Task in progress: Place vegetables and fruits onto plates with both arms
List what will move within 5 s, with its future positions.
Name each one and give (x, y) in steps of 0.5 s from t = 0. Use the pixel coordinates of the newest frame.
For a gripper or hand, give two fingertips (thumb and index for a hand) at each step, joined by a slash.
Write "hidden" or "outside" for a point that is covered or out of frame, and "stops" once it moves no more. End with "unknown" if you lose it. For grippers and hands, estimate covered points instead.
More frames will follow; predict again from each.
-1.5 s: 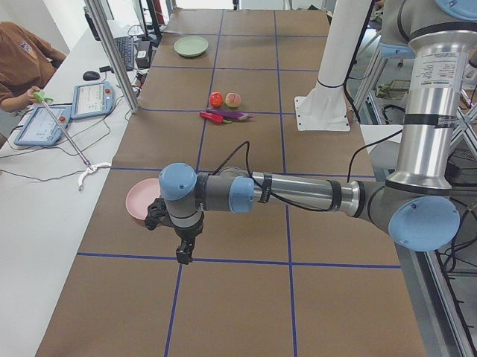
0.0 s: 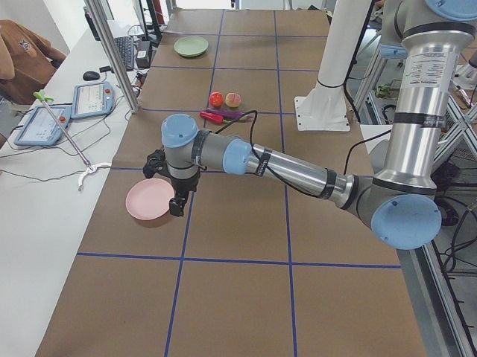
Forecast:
purple eggplant: (228, 115) (228, 115) (228, 115) (228, 115) (228, 115) (228, 114) (228, 112) (227, 109) (210, 116) (190, 124) (169, 132)
robot's left gripper: (181, 214)/(193, 192) (199, 170)/(205, 151) (221, 134)/(222, 117) (233, 120)/(232, 106) (235, 117)/(233, 104) (236, 121)/(234, 108) (238, 122)/(237, 112) (239, 117)/(239, 111) (233, 108)/(232, 102) (209, 116)/(208, 110) (183, 137)/(183, 131)
robot's right gripper: (233, 11)/(233, 5) (231, 11)/(232, 6) (229, 13)/(231, 7) (228, 15)/(230, 10) (222, 22)/(224, 17) (218, 27)/(220, 22) (216, 28)/(219, 23) (215, 31)/(217, 26) (214, 38)/(217, 34) (213, 55)/(217, 49) (209, 73)/(214, 65)

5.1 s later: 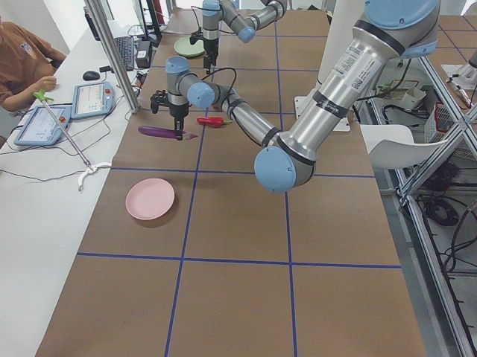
purple eggplant: (166, 133) (150, 160) (136, 184) (135, 190) (135, 195) stops
round red fruit: hidden hidden (216, 100) (216, 100) (216, 100) (216, 100) (216, 100) (204, 83) (197, 63) (193, 47) (194, 42)
robot's left gripper: (179, 141)/(180, 135) (155, 171)/(156, 166) (148, 192)/(150, 186) (147, 199)/(149, 193) (147, 204)/(149, 198) (142, 206)/(150, 193) (140, 194)/(148, 180) (160, 154)/(165, 138) (197, 122)/(198, 109) (206, 121)/(208, 109) (207, 125)/(209, 114)
robot's right gripper: (208, 76)/(214, 68) (205, 91)/(211, 83) (207, 98)/(213, 89) (211, 101)/(216, 92) (211, 102)/(217, 93) (211, 103)/(216, 94) (210, 101)/(215, 94) (200, 85)/(205, 79) (192, 63)/(197, 57) (189, 48)/(193, 42) (191, 43)/(193, 36)

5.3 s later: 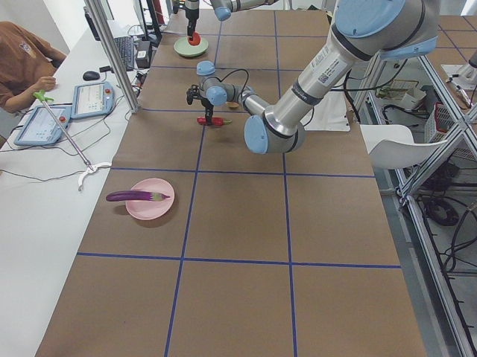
red chili pepper: (212, 121) (205, 119) (198, 116) (183, 127) (167, 143) (150, 159) (147, 170) (148, 181) (149, 186) stops
robot's left gripper: (210, 126)/(211, 115) (211, 123)/(211, 119) (194, 121)/(195, 117) (163, 126)/(165, 122) (141, 140)/(144, 136) (142, 163)/(145, 158) (143, 181)/(146, 177) (144, 191)/(149, 185) (136, 185)/(146, 173) (130, 169)/(141, 156) (126, 163)/(138, 149)
robot's right gripper: (191, 42)/(193, 35) (192, 41)/(193, 34) (191, 41)/(192, 35) (193, 44)/(194, 37) (194, 50)/(195, 41) (194, 48)/(195, 40) (198, 46)/(201, 38) (202, 54)/(206, 47) (209, 69)/(213, 62) (217, 87)/(220, 78) (224, 97)/(227, 87)

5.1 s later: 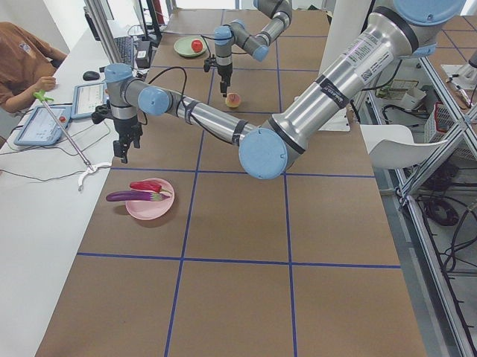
yellow-pink peach: (233, 100) (233, 100) (233, 100) (230, 95) (221, 82) (202, 55) (193, 44) (184, 33) (182, 35) (182, 39) (182, 43)
person's hand: (54, 78)/(55, 84) (54, 78)/(55, 84) (54, 78)/(55, 84) (54, 78)/(55, 84) (54, 78)/(55, 84) (54, 78)/(55, 84) (53, 78)/(54, 84) (52, 77)/(54, 83) (49, 81)/(49, 87) (45, 86)/(44, 92) (42, 90)/(40, 96)
robot's left gripper: (125, 163)/(137, 149) (121, 163)/(133, 149) (130, 163)/(143, 149) (169, 173)/(181, 157) (198, 187)/(208, 169) (202, 197)/(211, 178) (200, 207)/(211, 187) (199, 218)/(210, 198) stops
robot's right gripper: (225, 98)/(228, 88) (228, 102)/(231, 92) (230, 107)/(232, 97) (227, 102)/(230, 95) (215, 84)/(220, 77) (199, 59)/(202, 52) (188, 39)/(189, 32) (181, 36)/(183, 30) (181, 40)/(182, 32) (183, 45)/(183, 37) (182, 35)/(183, 27)

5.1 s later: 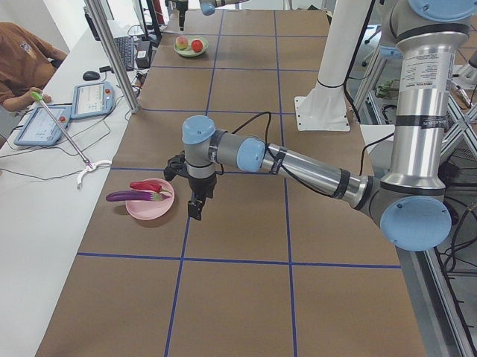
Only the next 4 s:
robot's left gripper: (198, 219)/(209, 199) (195, 223)/(208, 202) (198, 237)/(213, 216) (207, 258)/(222, 234) (211, 264)/(223, 238) (208, 266)/(220, 239) stops
robot's right gripper: (183, 33)/(184, 24) (200, 15)/(201, 8) (215, 4)/outside (231, 4)/outside (239, 6)/outside stops

